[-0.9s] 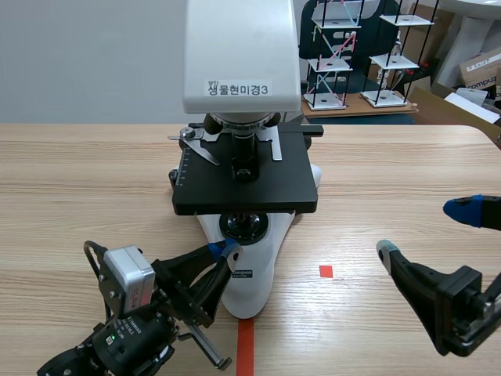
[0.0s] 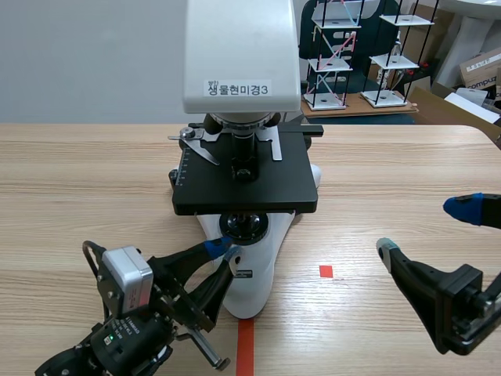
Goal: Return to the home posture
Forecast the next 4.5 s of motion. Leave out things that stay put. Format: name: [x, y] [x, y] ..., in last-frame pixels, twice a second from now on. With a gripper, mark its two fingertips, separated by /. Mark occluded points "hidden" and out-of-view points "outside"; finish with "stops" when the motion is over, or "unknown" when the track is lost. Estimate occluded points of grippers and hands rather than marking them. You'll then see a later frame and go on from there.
robot's left gripper: [240, 251]/[245, 256] [190, 250]/[211, 278] [125, 273]/[165, 338] [58, 242]/[109, 316] [46, 228]/[101, 303] stops

